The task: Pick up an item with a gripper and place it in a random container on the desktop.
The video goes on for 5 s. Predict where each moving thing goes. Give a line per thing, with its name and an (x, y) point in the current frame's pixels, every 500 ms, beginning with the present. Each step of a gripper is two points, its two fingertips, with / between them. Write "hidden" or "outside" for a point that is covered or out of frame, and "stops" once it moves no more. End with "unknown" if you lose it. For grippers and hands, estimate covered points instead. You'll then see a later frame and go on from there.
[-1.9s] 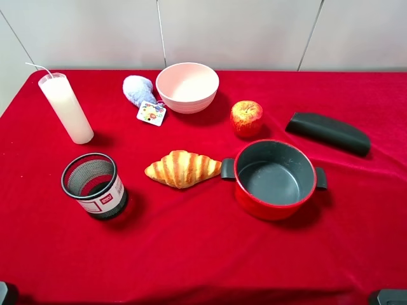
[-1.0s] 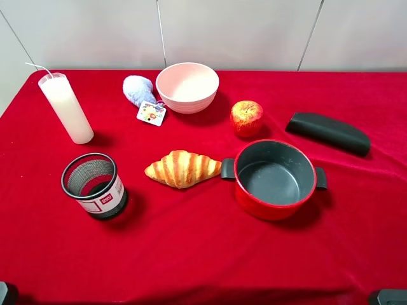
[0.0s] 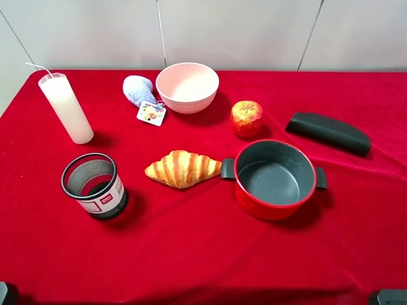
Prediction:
black robot gripper: outside outside outside outside outside outside (293, 79)/(311, 83) (270, 97)/(286, 101) (249, 108)/(264, 111) (238, 112)/(252, 116) (234, 118)/(248, 122)

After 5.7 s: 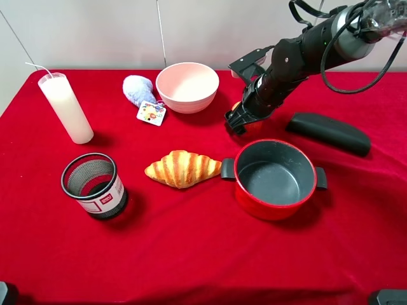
red and yellow apple: (246, 119) (247, 118) (248, 115) (254, 107) (270, 107) (292, 129) (299, 153) (295, 164) (288, 165) (284, 167) (284, 167)
black robot gripper: (228, 126)/(243, 132) (228, 128)/(245, 131) (229, 126)/(246, 128) (235, 121)/(252, 121) (250, 122)/(270, 121) (270, 144)/(294, 144) (278, 170)/(303, 170) (274, 180)/(298, 181) (268, 180)/(291, 183) (264, 181)/(286, 184) (263, 181)/(285, 183)

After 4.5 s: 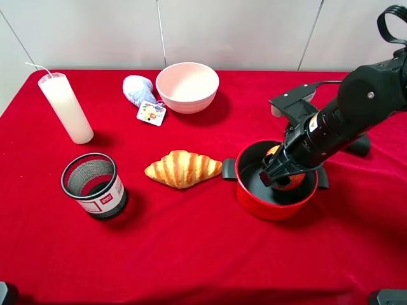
red and yellow apple: (284, 167) (284, 167) (283, 168) (283, 168) (285, 164) (282, 183) (285, 184) (288, 185) stops
black robot gripper: (264, 181)/(286, 184) (263, 181)/(285, 183) (261, 181)/(284, 183) (261, 181)/(284, 183) (263, 173)/(287, 176) (263, 174)/(287, 177) outside outside outside outside outside

